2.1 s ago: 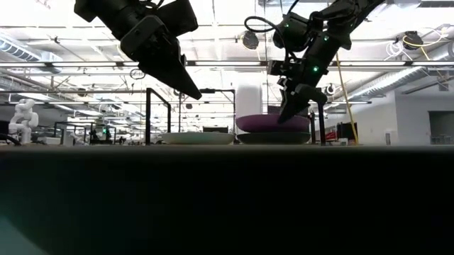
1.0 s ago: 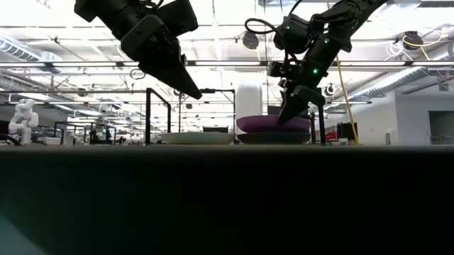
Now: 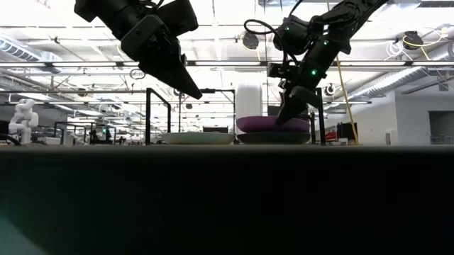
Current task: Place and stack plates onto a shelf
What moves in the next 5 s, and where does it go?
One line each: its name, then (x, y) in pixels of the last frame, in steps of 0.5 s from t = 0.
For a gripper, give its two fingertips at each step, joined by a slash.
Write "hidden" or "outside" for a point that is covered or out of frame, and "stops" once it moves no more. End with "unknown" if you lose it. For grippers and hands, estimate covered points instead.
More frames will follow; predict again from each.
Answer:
robot's left gripper: (201, 97)/(199, 96) (201, 96)/(199, 95) (201, 97)/(199, 95) (202, 95)/(201, 94) (200, 93)/(199, 90) (138, 98)/(125, 92) (82, 103)/(61, 96) (110, 101)/(91, 95) (128, 115)/(107, 111) (144, 145)/(126, 147) (141, 164)/(129, 169)
robot's right gripper: (281, 121)/(281, 121) (281, 122)/(281, 122) (281, 121)/(280, 119) (289, 73)/(288, 73) (314, 57)/(310, 58) (343, 70)/(336, 71) stops

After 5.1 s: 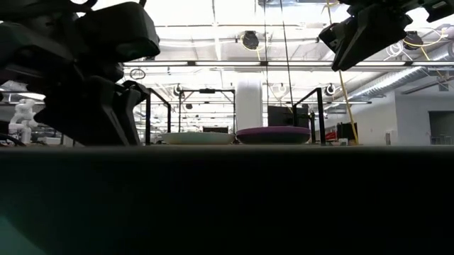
dark teal plate: hidden hidden (205, 85) (205, 94) (204, 104) (202, 111) (199, 115) (198, 118) (197, 120) (195, 125) (198, 131)
robot's left gripper: (140, 165)/(132, 168) (156, 118)/(156, 118) (195, 77)/(194, 78) (213, 91)/(213, 91) (209, 101)/(209, 101) (202, 108)/(202, 108) (200, 114)/(200, 114) (200, 115)/(200, 116) (199, 116)/(199, 117) (199, 118)/(199, 118) (199, 130)/(199, 131)

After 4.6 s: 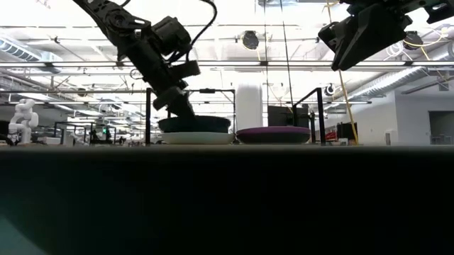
light green plate: hidden hidden hidden hidden hidden hidden hidden hidden hidden (399, 162) (392, 147)
robot's left gripper: (197, 122)/(197, 122) (200, 132)/(199, 133) (204, 129)/(204, 132) (211, 100)/(211, 102) (215, 87)/(214, 88) (207, 89)/(205, 89) stops
robot's right gripper: (342, 68)/(335, 70) (342, 68)/(335, 70) (342, 68)/(335, 70) (341, 67)/(335, 70) (357, 70)/(351, 75) (430, 61)/(415, 68) outside outside outside outside outside

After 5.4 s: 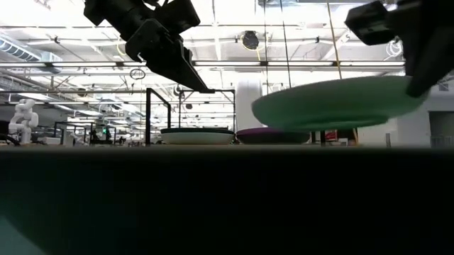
light green plate: (340, 104) (303, 89) (272, 77) (261, 84) (263, 110) (271, 118) (274, 126) (273, 128) stops
robot's left gripper: (206, 90)/(203, 90) (198, 98)/(194, 98) (198, 98)/(194, 98) (198, 98)/(194, 98) (203, 93)/(200, 93) stops
robot's right gripper: (409, 96)/(409, 96) (335, 95)/(335, 95) (296, 66)/(296, 66) (277, 76)/(277, 76) (274, 106)/(274, 106) (279, 111)/(279, 111) (282, 121)/(282, 121) (283, 122)/(283, 121) (282, 121)/(282, 120) (282, 116)/(281, 115) (283, 117)/(282, 115)

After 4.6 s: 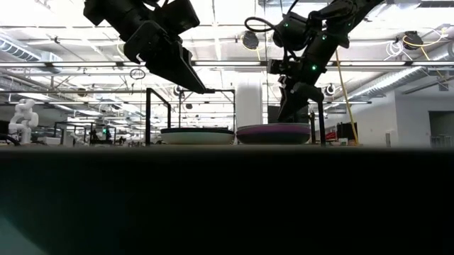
robot's left gripper: (205, 91)/(201, 91) (205, 91)/(201, 91) (206, 90)/(202, 90) (206, 90)/(203, 90) (209, 87)/(206, 87) (209, 87)/(206, 87) (208, 88)/(205, 87) (205, 80)/(200, 77) (170, 50)/(154, 38) (138, 19)/outside (80, 60)/(46, 42)
robot's right gripper: (283, 116)/(282, 115) (284, 117)/(282, 115) (286, 124)/(285, 123) (286, 120)/(286, 120) (285, 115)/(285, 115) (284, 115)/(283, 114) (284, 107)/(283, 106) (299, 68)/(298, 69) (332, 58)/(329, 59) (349, 70)/(345, 71) (345, 66)/(341, 67)

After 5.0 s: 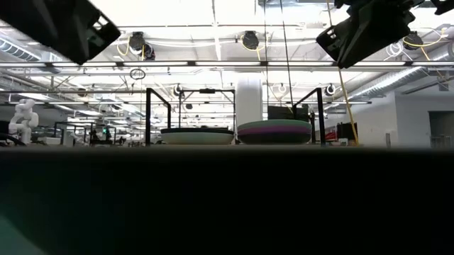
purple plate: hidden hidden hidden hidden (77, 140) (181, 98) (207, 90) (214, 89) (208, 92) (203, 93) (207, 104)
dark gray plate: (238, 200) (238, 200) (238, 200) (270, 199) (324, 198) (328, 198) stops
robot's left gripper: (80, 60)/(46, 42) (54, 124)/(22, 116) (39, 176)/(3, 177) (39, 166)/(36, 166) (127, 115)/(127, 115) (178, 89)/(178, 89) (195, 82)/(195, 82) (199, 80)/(199, 79) (191, 82)/(191, 82) (186, 84)/(186, 84) (196, 86)/(196, 86)
robot's right gripper: (345, 66)/(341, 67) (345, 66)/(341, 67) (343, 64)/(340, 66) (343, 64)/(339, 65) (339, 60)/(335, 61) (339, 60)/(336, 62) (335, 62)/(332, 63) stops

